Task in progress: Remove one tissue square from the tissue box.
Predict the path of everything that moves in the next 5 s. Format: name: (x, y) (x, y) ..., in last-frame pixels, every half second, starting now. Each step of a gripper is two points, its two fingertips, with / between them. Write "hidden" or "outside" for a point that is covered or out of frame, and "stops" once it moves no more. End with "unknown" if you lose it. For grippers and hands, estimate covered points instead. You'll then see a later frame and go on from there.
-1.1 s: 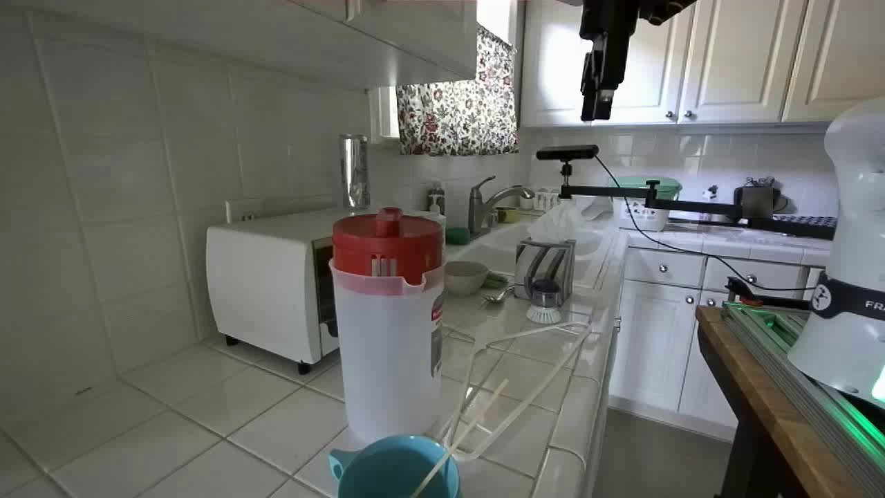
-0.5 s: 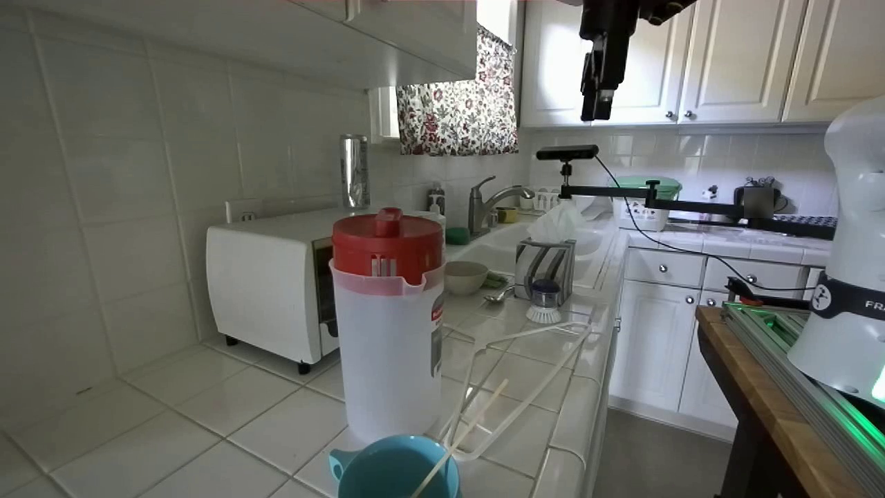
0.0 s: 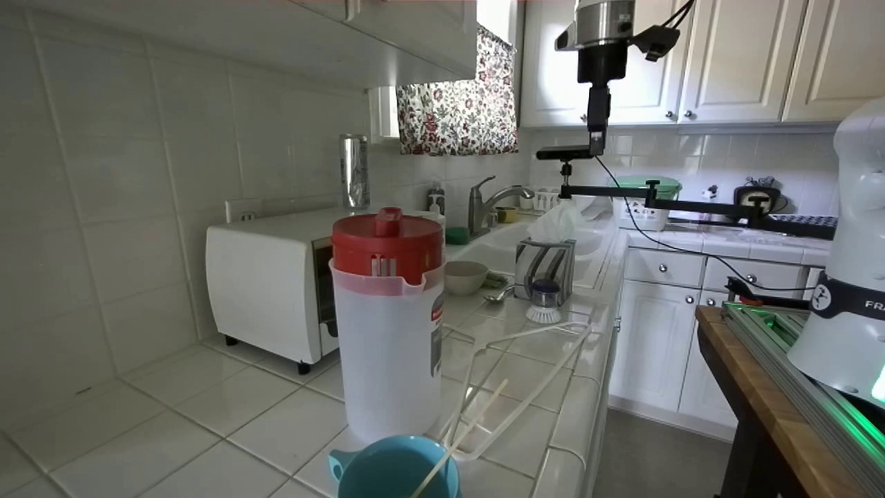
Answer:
white tissue: (555, 225) (555, 225) (555, 225) (555, 225) (555, 225) (555, 225) (555, 225) (555, 225) (555, 225) (555, 226) (550, 205)
gripper: (598, 149)/(596, 156) (599, 161)/(580, 167) (591, 162)/(570, 167) (558, 178)/(536, 177) (565, 189)/(547, 185) (576, 188)/(560, 190) (571, 188)/(556, 191) (567, 197)/(555, 201) (567, 205)/(558, 209) (563, 211)/(561, 212) (558, 203)/(558, 203)

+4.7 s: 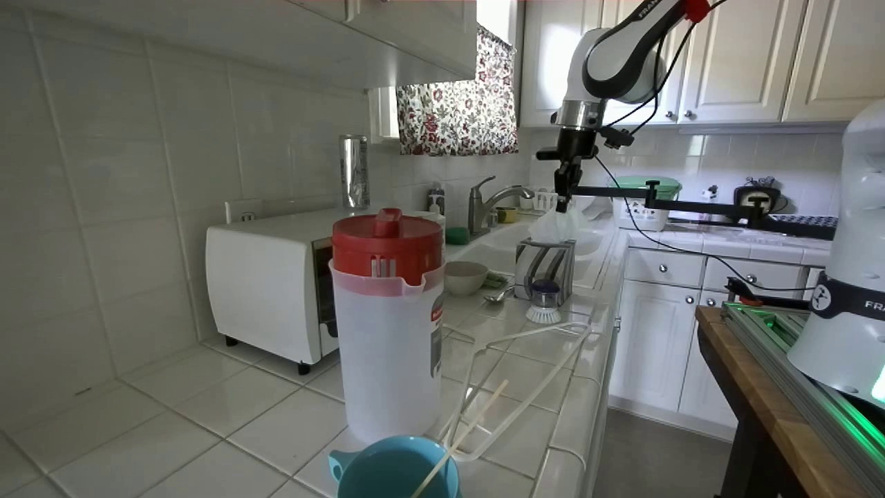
white tissue: (555, 227) (545, 187) (522, 177) (498, 170) (476, 171) (470, 187) (475, 198) (477, 244) (474, 296) stops
gripper: (562, 211)/(562, 211) (548, 148)/(548, 148) (559, 96)/(559, 95) (543, 109)/(543, 109) (488, 122)/(487, 122) (484, 140)/(484, 140) (486, 146)/(486, 145) (492, 151)/(491, 150) (496, 150)/(491, 146) (523, 128)/(521, 117) (564, 139)/(562, 140)

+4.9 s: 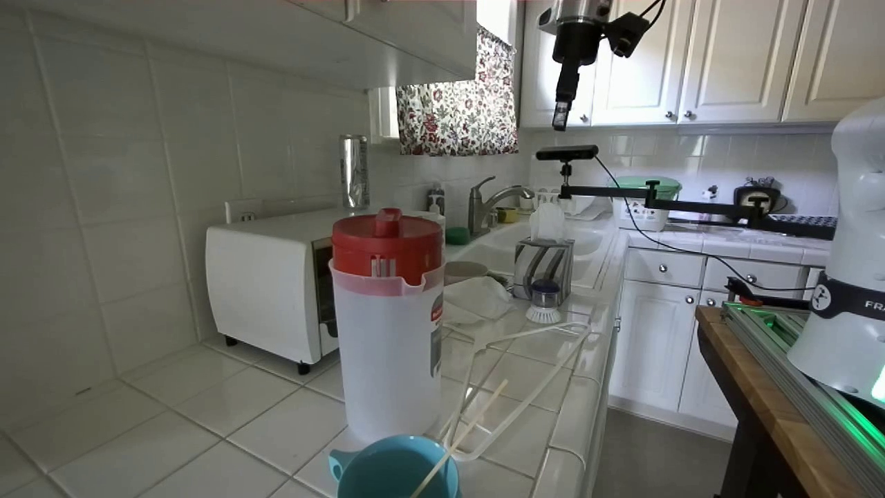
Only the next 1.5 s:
gripper: (560, 131)/(559, 129) (564, 139)/(561, 141) (561, 146)/(554, 148) unknown

